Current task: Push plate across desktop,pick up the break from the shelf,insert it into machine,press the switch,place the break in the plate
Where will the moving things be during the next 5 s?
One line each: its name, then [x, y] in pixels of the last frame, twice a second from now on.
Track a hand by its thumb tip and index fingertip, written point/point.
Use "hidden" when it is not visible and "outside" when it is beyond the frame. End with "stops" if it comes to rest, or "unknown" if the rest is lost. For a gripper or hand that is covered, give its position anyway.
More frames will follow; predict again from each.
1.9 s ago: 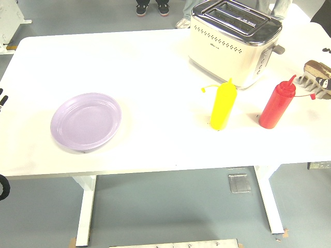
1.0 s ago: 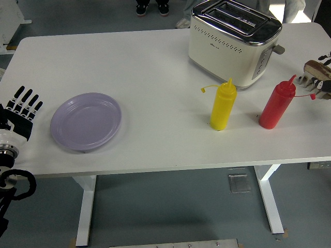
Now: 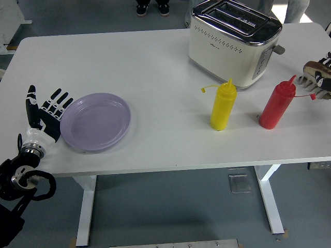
purple plate: [96, 122] [107, 124] [113, 125] [119, 126] [127, 128] [138, 131] [148, 134] stops
slice of bread: [319, 78] [319, 73] [320, 66] [320, 59] [322, 50] [320, 34] [319, 17] [302, 2] [281, 0] [253, 0] [245, 2]
left robot hand: [33, 86]/[60, 89] [47, 85]/[74, 89] [53, 85]/[80, 89] [60, 83]/[87, 88] [70, 83]/[96, 89] [85, 83]/[110, 90] [98, 84]/[122, 92] [97, 82]/[122, 91] [62, 69]/[90, 75] [24, 61]/[55, 66] [7, 60]/[40, 63]
right robot hand: [316, 73]/[319, 63] [322, 65]/[323, 56] [326, 57]/[328, 48] [330, 52]/[330, 40] [330, 41]/[330, 31] outside outside outside outside outside outside

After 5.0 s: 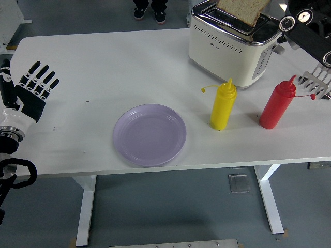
slice of bread: [244, 2] [241, 7] [241, 10] [243, 11] [245, 10] [237, 11] [234, 16] [233, 22] [231, 24] stops
left robot hand: [6, 60]/[39, 63] [0, 55]/[26, 54] [0, 55]/[20, 51] [0, 57]/[30, 53] [0, 58]/[34, 54] [0, 59]/[32, 53] [0, 60]/[31, 53] [0, 62]/[31, 56] [0, 65]/[32, 58] stops
right robot hand: outside outside outside [252, 0]/[253, 0] [250, 1]/[251, 0] [236, 3]/[238, 0] [232, 4]/[234, 0] [231, 10]/[233, 2] [226, 18]/[229, 2] [227, 10]/[228, 0] outside

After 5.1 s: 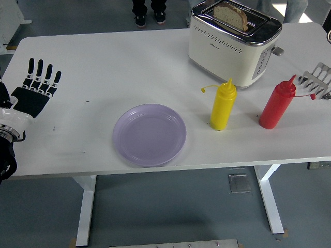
slice of bread: [230, 25] [230, 25] [230, 25] [230, 25] [230, 27] [228, 33] [228, 35] [228, 34] [229, 28] stops
gray toaster lever: [278, 52] [278, 52] [278, 52] [278, 52] [276, 55] [273, 62] [270, 66] [270, 66] [276, 56] [278, 53] [278, 53]
left robot hand: [0, 66]/[32, 59] [0, 66]/[34, 59] [1, 63]/[36, 57] [3, 64]/[38, 59] [5, 65]/[39, 60] [5, 66]/[39, 61] [5, 65]/[39, 61] [5, 65]/[38, 61] [4, 66]/[38, 61] stops
right robot hand: outside [328, 16]/[318, 11] [309, 40]/[297, 36] [288, 55]/[276, 51] [285, 59]/[274, 55] [282, 67]/[271, 62] [279, 72]/[268, 66] [280, 70]/[269, 64] [289, 53]/[277, 48] [293, 27]/[282, 21] [279, 8]/[271, 3]

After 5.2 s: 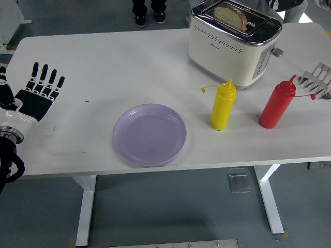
slice of bread: [230, 25] [230, 25] [230, 25] [230, 25] [230, 25] [230, 25] [231, 25] [232, 20] [234, 11] [233, 3] [221, 0]
right robot hand: [270, 4]/[264, 0] [248, 0]/[243, 0] [231, 7]/[229, 0] [223, 15]/[225, 0] [220, 19]/[226, 0] [223, 19]/[229, 1] [226, 17]/[231, 2] [228, 11]/[232, 2] [231, 2]/[234, 0] [233, 0]/[236, 0] outside

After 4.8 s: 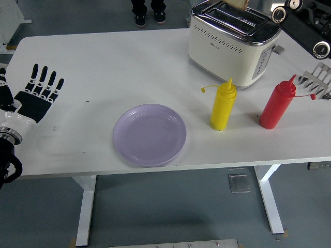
slice of bread: [233, 0] [204, 1] [173, 47] [160, 89] [154, 106] [152, 116] [150, 123] [149, 129] [151, 132] [154, 134] [154, 133]
left robot hand: [3, 68]/[36, 65] [1, 68]/[35, 65] [1, 69]/[35, 65] [2, 70]/[35, 67] [1, 72]/[35, 68] [0, 73]/[34, 69] [0, 73]/[33, 69] [0, 72]/[33, 68] [0, 72]/[31, 68] [0, 72]/[32, 68] [0, 73]/[28, 69]
right robot hand: outside outside [172, 23]/[172, 7] [158, 67]/[157, 53] [152, 85]/[151, 73] [150, 96]/[149, 84] [148, 104]/[147, 92] [145, 109]/[144, 98] [146, 113]/[145, 102] stops

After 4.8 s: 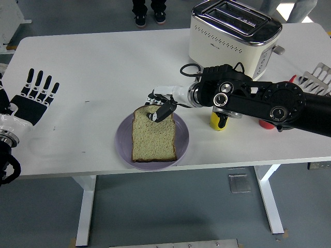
left robot hand: [0, 73]/[32, 69] [0, 72]/[22, 68] [0, 71]/[18, 67] [0, 70]/[13, 66] [0, 63]/[11, 60] [0, 57]/[18, 53] [1, 52]/[29, 47] [6, 54]/[41, 47] [13, 59]/[47, 51] stops
right robot hand: [147, 115]/[145, 104] [149, 114]/[146, 103] [148, 116]/[144, 102] [148, 110]/[143, 98] [147, 89]/[141, 76] [182, 37]/[175, 38] [237, 1]/[229, 8] [294, 0]/[281, 8] [317, 2]/[294, 24] [317, 5]/[289, 29] [318, 2]/[289, 26]

